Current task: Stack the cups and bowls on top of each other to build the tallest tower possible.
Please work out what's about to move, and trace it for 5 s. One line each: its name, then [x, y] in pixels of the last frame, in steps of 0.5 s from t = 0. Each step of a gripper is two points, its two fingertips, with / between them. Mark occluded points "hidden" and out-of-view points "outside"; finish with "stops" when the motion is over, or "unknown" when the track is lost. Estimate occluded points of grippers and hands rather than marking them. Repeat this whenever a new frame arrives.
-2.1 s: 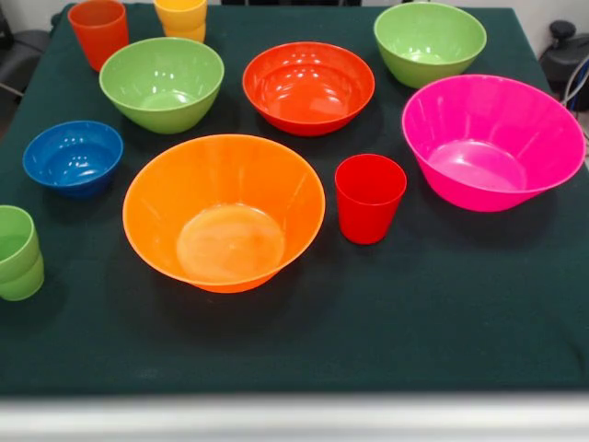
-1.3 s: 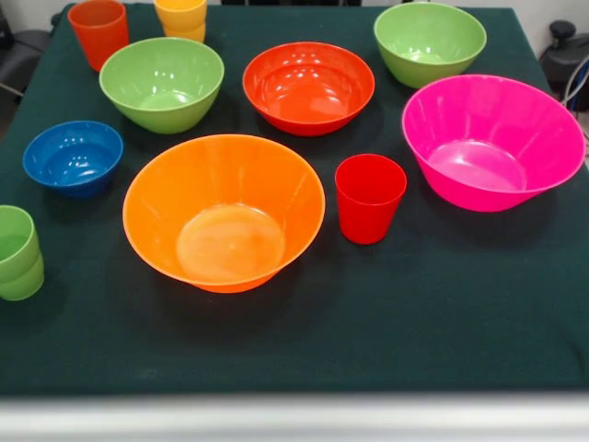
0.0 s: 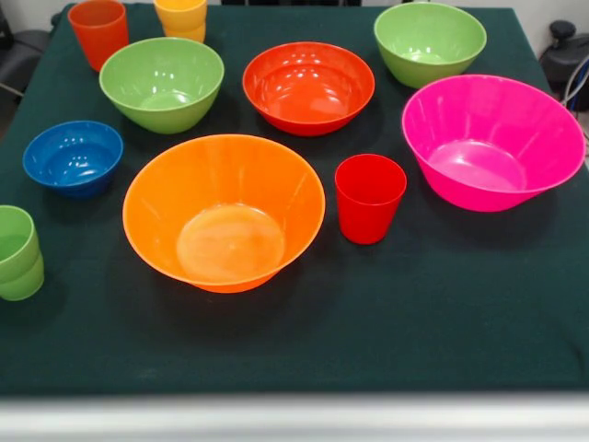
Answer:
gripper: outside outside outside [455, 48]/[418, 47] [444, 110]/[407, 109] [420, 150]/[382, 148] [406, 162]/[367, 159] [401, 174]/[361, 171] [403, 186]/[363, 183] [416, 194]/[376, 191] [429, 192]/[390, 191]

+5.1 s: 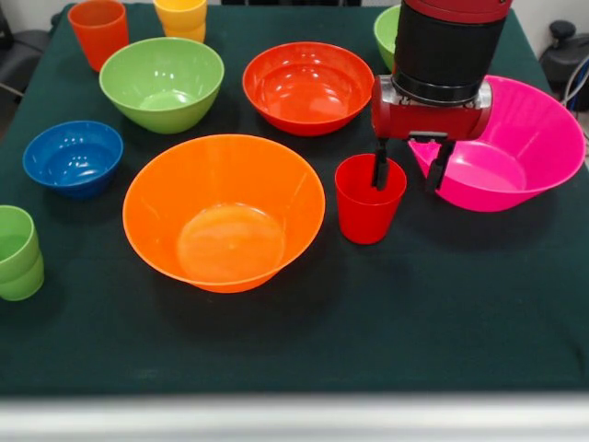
red cup: [369, 197] [369, 197] [369, 197] [369, 197] [369, 198] [361, 201] [359, 198] [366, 179] [371, 155] [371, 129] [346, 112]
gripper: [429, 192]/[390, 191] [429, 193]/[389, 191] [420, 199]/[381, 198] [410, 211]/[375, 209] [407, 214]/[372, 212] [384, 224]/[384, 224] [386, 224]/[386, 224] [391, 203]/[391, 203] [398, 177]/[398, 177] [402, 156]/[402, 156] [384, 139]/[384, 139]

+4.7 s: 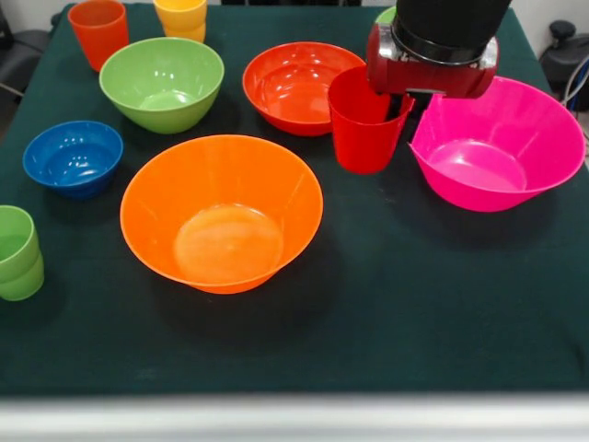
red cup: [369, 118] [330, 109] [252, 111] [206, 120] [225, 145] [237, 158] [235, 163] [237, 168] [237, 174] [225, 181] [221, 190]
gripper: [400, 148]/[400, 148] [364, 139]/[364, 139] [289, 143]/[289, 143] [244, 151]/[244, 151] [265, 176]/[265, 176] [278, 188]/[278, 188] [272, 189]/[272, 189] [274, 193]/[274, 193] [278, 200]/[278, 200] [264, 205]/[264, 205] [255, 214]/[255, 214]

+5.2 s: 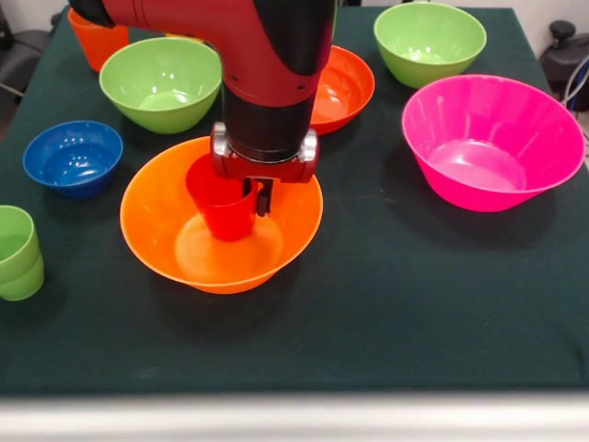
red cup: [224, 194] [234, 197] [236, 199] [235, 202] [233, 206] [233, 207] [232, 209] [227, 211] [219, 214] stops
gripper: [261, 217]/[261, 217] [272, 220]/[272, 220] [272, 222]/[272, 222] [272, 223]/[272, 223] [270, 228]/[270, 228] [271, 228]/[271, 228] [270, 230]/[270, 230] [263, 234]/[263, 234] [255, 234]/[255, 234] [261, 234]/[248, 234] [269, 234]/[232, 233]

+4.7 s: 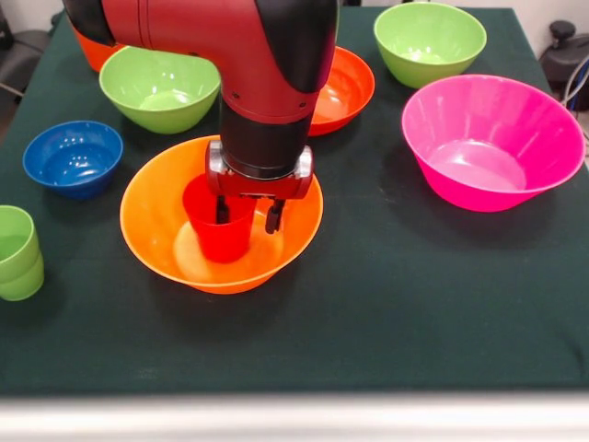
gripper: [271, 234]/[234, 233] [269, 234]/[232, 233] [265, 226]/[227, 224] [258, 200]/[218, 197] [254, 186]/[213, 183] [261, 184]/[220, 181] [306, 175]/[265, 174] [344, 168]/[302, 167] [351, 166]/[309, 166] [354, 163]/[312, 163] [346, 160]/[305, 159]

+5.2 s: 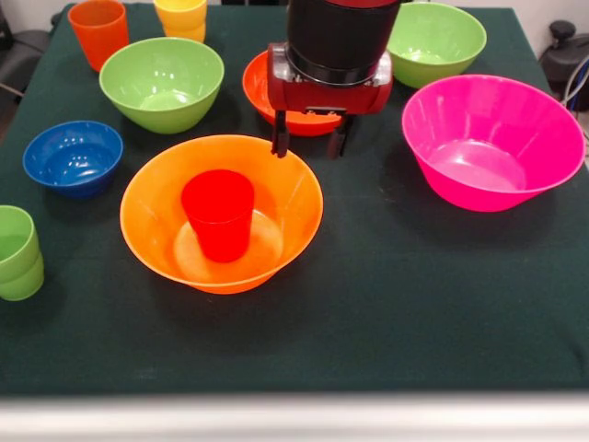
small blue bowl: [74, 158] [74, 158] [74, 158] [74, 158] [74, 158] [74, 158] [74, 158] [74, 158] [74, 158] [69, 162] [58, 169]
gripper: [334, 159]/[293, 158] [282, 151]/[241, 147] [221, 136]/[179, 130] [165, 130]/[123, 122] [138, 134]/[98, 126] [135, 143]/[96, 138] [144, 151]/[107, 148] [146, 156]/[110, 153] [148, 161]/[113, 160] [136, 164]/[129, 164] [106, 169]/[106, 169]

